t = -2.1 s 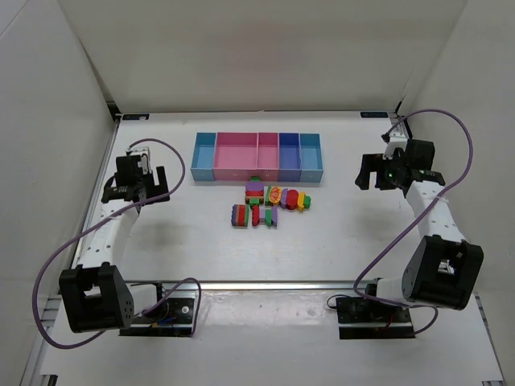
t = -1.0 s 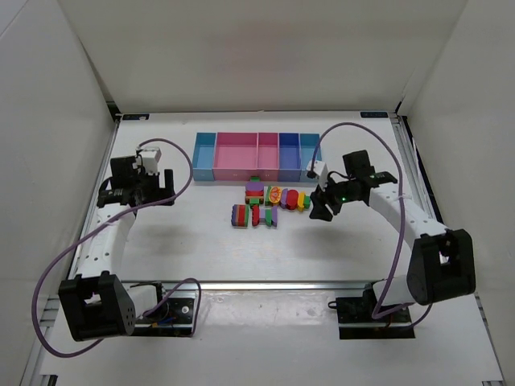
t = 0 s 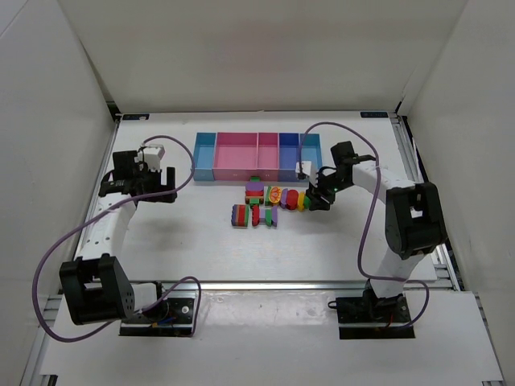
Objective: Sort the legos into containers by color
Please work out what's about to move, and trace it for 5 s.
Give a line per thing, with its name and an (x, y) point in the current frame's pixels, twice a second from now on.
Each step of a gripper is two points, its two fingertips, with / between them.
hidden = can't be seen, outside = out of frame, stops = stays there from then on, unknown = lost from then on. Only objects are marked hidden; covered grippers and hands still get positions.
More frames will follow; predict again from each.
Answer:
small green lego brick: (307, 202) (304, 200) (303, 199) (303, 199) (303, 199) (302, 201) (306, 202) (291, 191) (272, 185) (261, 182) (255, 180)
red and yellow lego piece: (295, 200) (292, 199) (291, 199) (291, 199) (291, 199) (290, 200) (295, 202) (278, 191) (259, 184) (248, 181) (242, 180)
green, orange-patterned and purple lego stack: (276, 196) (273, 197) (272, 197) (272, 197) (271, 197) (271, 198) (275, 201) (258, 188) (237, 183) (225, 180) (219, 179)
robot's left gripper: (151, 192)/(175, 194) (151, 192)/(175, 194) (151, 192)/(175, 195) (151, 193)/(175, 195) (151, 193)/(175, 196) (151, 193)/(176, 196) (162, 190)/(184, 193) (193, 182)/(205, 179) (205, 182)/(211, 176) (207, 180)/(212, 173) (208, 179)/(212, 172)
robot's right gripper: (310, 209)/(311, 198) (306, 207)/(307, 196) (306, 207)/(308, 193) (306, 204)/(307, 189) (302, 205)/(303, 190) (301, 205)/(301, 198) (306, 206)/(307, 198) (292, 195)/(293, 186) (270, 187)/(271, 178) (259, 189)/(259, 180) (253, 186)/(253, 177)

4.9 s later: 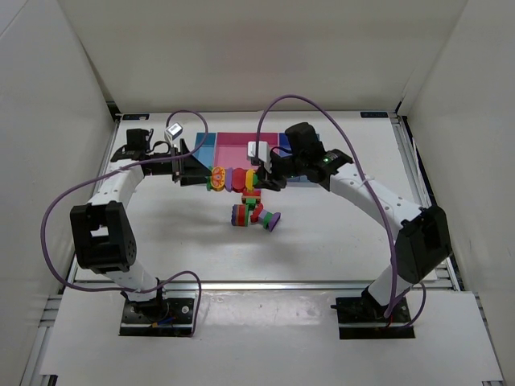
small green lego brick: (256, 180) (253, 182) (253, 181) (267, 183) hidden hidden hidden (307, 167) (314, 170) stops
red and yellow lego piece: (242, 180) (239, 181) (239, 180) (237, 181) (233, 180) (228, 179) (225, 179) (225, 179) (231, 179) (233, 178) (233, 175)
green, orange-patterned and purple lego stack: (220, 179) (217, 180) (216, 179) (214, 179) (210, 178) (205, 178) (204, 178) (204, 178) (208, 178) stops
robot's left gripper: (208, 180)/(212, 173) (210, 178)/(211, 173) (210, 177)/(211, 174) (209, 177)/(210, 174) (206, 178)/(207, 176) (197, 174)/(201, 174) (195, 174)/(199, 173) (195, 174)/(199, 173) (201, 175)/(203, 174) (202, 172)/(203, 172) (202, 169)/(202, 170)
robot's right gripper: (254, 186)/(254, 177) (251, 187)/(251, 178) (251, 186)/(251, 177) (260, 188)/(261, 179) (276, 189)/(277, 180) (299, 150)/(304, 145) (308, 156)/(314, 152) (307, 159)/(319, 151) (285, 155)/(286, 147) (265, 174)/(260, 168) (252, 180)/(246, 174)

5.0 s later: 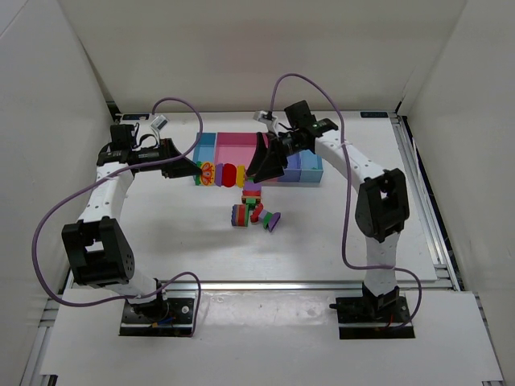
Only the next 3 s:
red and yellow lego piece: (233, 175) (233, 176) (234, 176) (234, 177) (238, 180) (245, 177) (253, 171)
green, orange-patterned and purple lego stack: (208, 174) (208, 174) (209, 174) (210, 175) (206, 173) (199, 187) (191, 208)
robot's left gripper: (202, 169)/(202, 170) (202, 169)/(202, 170) (202, 169)/(203, 170) (203, 169)/(203, 171) (202, 168)/(202, 170) (191, 170)/(193, 171) (184, 206)/(191, 206)
robot's right gripper: (253, 180)/(246, 174) (250, 180)/(243, 175) (245, 178)/(239, 172) (235, 180)/(232, 178) (238, 181)/(235, 179) (253, 183)/(251, 181) (257, 173)/(258, 168)

